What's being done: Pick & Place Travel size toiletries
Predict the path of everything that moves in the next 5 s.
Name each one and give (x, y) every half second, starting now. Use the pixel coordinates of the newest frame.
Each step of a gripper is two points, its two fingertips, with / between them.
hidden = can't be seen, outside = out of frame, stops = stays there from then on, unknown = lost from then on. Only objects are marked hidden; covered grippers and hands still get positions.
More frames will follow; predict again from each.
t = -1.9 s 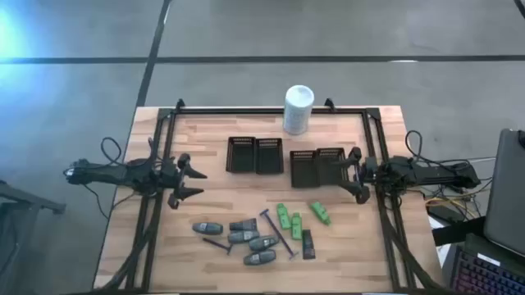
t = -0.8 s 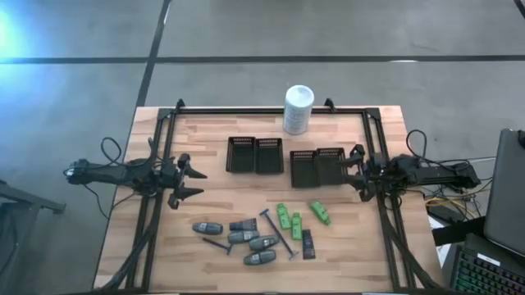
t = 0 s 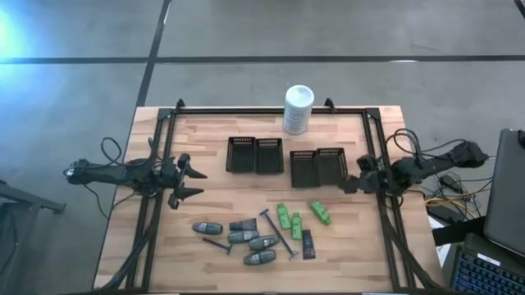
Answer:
green travel bottle: (320, 213) (320, 213) (320, 213) (320, 213) (317, 213) (302, 215) (307, 211) (316, 199) (331, 174) (336, 169) (338, 168)
robot's right gripper: (350, 186)/(338, 188) (322, 214)/(325, 214) (318, 219)/(329, 214) (312, 221)/(326, 212) (315, 210)/(318, 208) (314, 187)/(316, 186) (303, 208)/(314, 203) (313, 207)/(316, 205) (331, 168)/(336, 168) (319, 167)/(332, 163) (298, 220)/(310, 213)

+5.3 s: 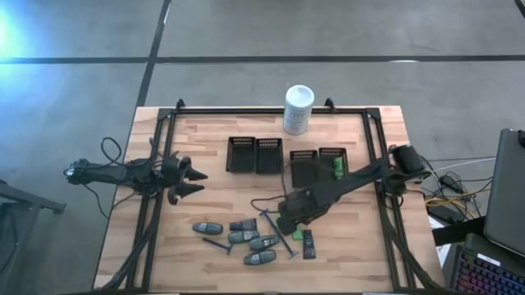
green travel bottle: (296, 226) (315, 201) (334, 175) (332, 173) stops
grey roll-on deodorant: (208, 228) (208, 228) (208, 228) (208, 228) (208, 228) (207, 223) (207, 219) (212, 209) (238, 173) (243, 163) (243, 161)
robot's left gripper: (209, 178)/(206, 187) (208, 169)/(207, 173) (208, 173)/(208, 177) (209, 190)/(208, 195) (198, 207)/(196, 218) (212, 216)/(207, 234) (217, 217)/(215, 230) (220, 195)/(225, 203) (240, 159)/(248, 159) (246, 151)/(255, 151) (241, 150)/(252, 151)
robot's right gripper: (289, 228)/(301, 222) (300, 219)/(303, 217) (331, 171)/(335, 170) (327, 163)/(339, 161) (318, 161)/(336, 156) (319, 163)/(337, 158) (319, 163)/(337, 158) (320, 157)/(338, 152) (327, 156)/(343, 145) (333, 151)/(348, 139) (333, 151)/(349, 140)

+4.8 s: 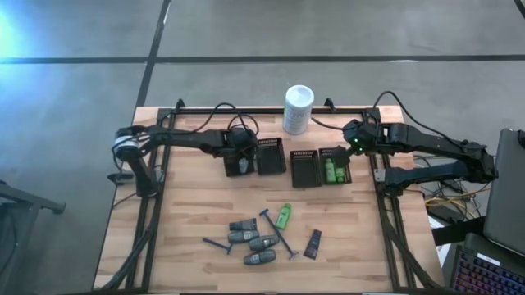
grey roll-on deodorant: (244, 237) (244, 237) (244, 237) (244, 237) (244, 237) (243, 227) (235, 192) (235, 160) stops
robot's left gripper: (242, 150)/(251, 152) (237, 149)/(254, 152) (240, 182)/(246, 200) (243, 228)/(242, 247) (240, 229)/(242, 247) (241, 231)/(244, 242) (231, 179)/(241, 181) (231, 160)/(241, 160) (228, 161)/(245, 163) (246, 215)/(248, 230) (262, 227)/(262, 244)
robot's right gripper: (333, 151)/(348, 140) (333, 151)/(349, 140) (333, 152)/(348, 142) (332, 160)/(348, 150) stops

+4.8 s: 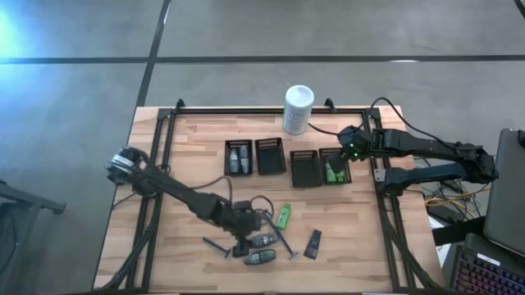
grey roll-on deodorant: (263, 241) (263, 241) (265, 240) (264, 221) (253, 170) hidden hidden (241, 161) stops
robot's left gripper: (258, 228)/(257, 245) (260, 230)/(262, 246) (260, 233)/(262, 246) (261, 224)/(266, 234) (250, 173)/(260, 175) (238, 160)/(247, 160) (236, 159)/(250, 161) (246, 184)/(254, 196) (236, 205)/(240, 221) (225, 217)/(227, 234) (210, 213)/(208, 228)
robot's right gripper: (328, 159)/(342, 148) (332, 162)/(345, 149) (333, 163)/(345, 149) (333, 163)/(345, 148) (330, 160)/(342, 146) (330, 160)/(342, 146) (327, 159)/(340, 146) (316, 158)/(325, 147) (312, 150)/(320, 139) (311, 157)/(318, 148) (305, 166)/(314, 158)

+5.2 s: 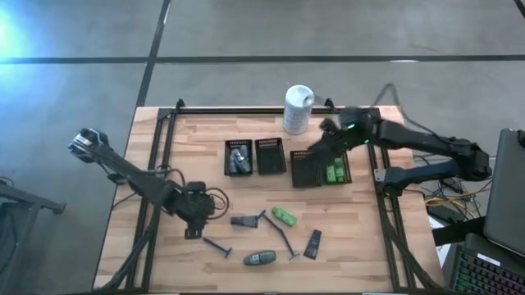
grey roll-on deodorant: (260, 257) (260, 257) hidden hidden hidden hidden hidden (232, 160) stops
robot's left gripper: (210, 207)/(209, 222) (228, 212)/(228, 226) (257, 231)/(257, 246) (265, 253)/(265, 269) (264, 248)/(266, 263) (261, 241)/(266, 253) (247, 173)/(257, 179) (232, 153)/(242, 154) (226, 151)/(240, 153) (233, 147)/(245, 153) (246, 209)/(247, 224)
robot's right gripper: (303, 157)/(307, 149) (327, 149)/(332, 132) (333, 164)/(339, 147) (339, 167)/(343, 149) (340, 164)/(345, 147) (339, 164)/(344, 146) (337, 162)/(342, 144) (336, 159)/(343, 142) (335, 157)/(343, 141) (334, 158)/(342, 142) (332, 168)/(340, 154)

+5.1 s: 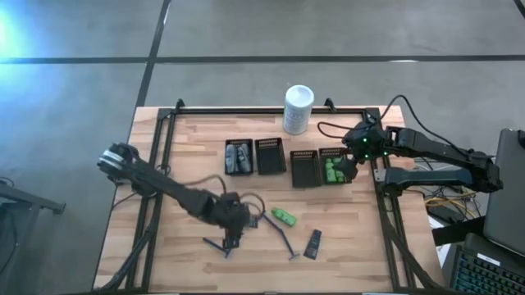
dark blue tube: (244, 221) (244, 221) (244, 220) (247, 217) (251, 210) (260, 164) (266, 145) (272, 147) (274, 157) stops
robot's left gripper: (244, 217)/(245, 232) (246, 216)/(248, 231) (240, 208)/(241, 222) (239, 216)/(239, 225) (244, 210)/(247, 216) (263, 168)/(269, 169) (265, 151)/(271, 150) (272, 154)/(279, 153) (274, 158)/(283, 158) (251, 207)/(250, 218) (229, 246)/(224, 257)

